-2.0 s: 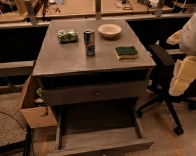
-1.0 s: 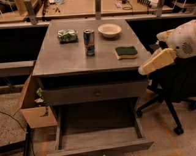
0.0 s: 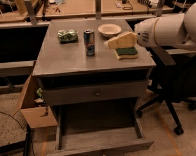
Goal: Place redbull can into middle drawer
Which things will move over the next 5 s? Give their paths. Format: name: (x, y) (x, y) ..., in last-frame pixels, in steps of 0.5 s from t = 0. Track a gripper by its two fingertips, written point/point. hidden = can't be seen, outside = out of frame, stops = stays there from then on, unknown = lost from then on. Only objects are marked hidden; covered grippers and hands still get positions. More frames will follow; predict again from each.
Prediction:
blue and silver Red Bull can: (89, 42) (89, 42) (89, 42) (89, 42) (89, 42) (89, 42) (91, 38) (99, 41) (101, 43) (100, 48) (99, 63)
robot gripper with yellow fingers: (106, 45)/(119, 35) (100, 49)/(112, 39) (88, 48)/(100, 41) (82, 41)/(92, 34) (76, 38)/(87, 32) (77, 40)/(87, 33) (80, 36)/(89, 30) (88, 40)/(98, 33) (90, 42)/(100, 35) (89, 46)/(98, 39) (87, 62)/(94, 53)

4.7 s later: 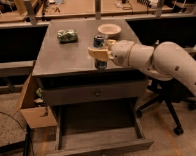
blue and silver Red Bull can: (100, 52) (99, 68) (98, 86) (96, 89) (93, 97) (91, 109) (91, 121) (90, 123) (88, 126) (87, 128) (86, 129)
robot gripper with yellow fingers: (89, 50)/(97, 43) (87, 69)/(93, 60) (86, 88)/(90, 78) (85, 92)/(88, 82) (83, 102)/(86, 91) (82, 114)/(84, 104) (84, 126)/(85, 116) (82, 128)/(83, 118) (81, 131)/(82, 121) (79, 132)/(81, 123) (80, 134)/(81, 125)

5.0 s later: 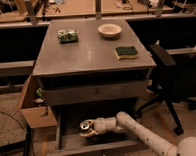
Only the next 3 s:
robot gripper with yellow fingers: (80, 134)/(81, 125) (80, 135)/(81, 125) (84, 142)/(82, 118) (85, 138)/(84, 119) (88, 134)/(87, 118) (95, 132)/(95, 116) (102, 129)/(103, 115)

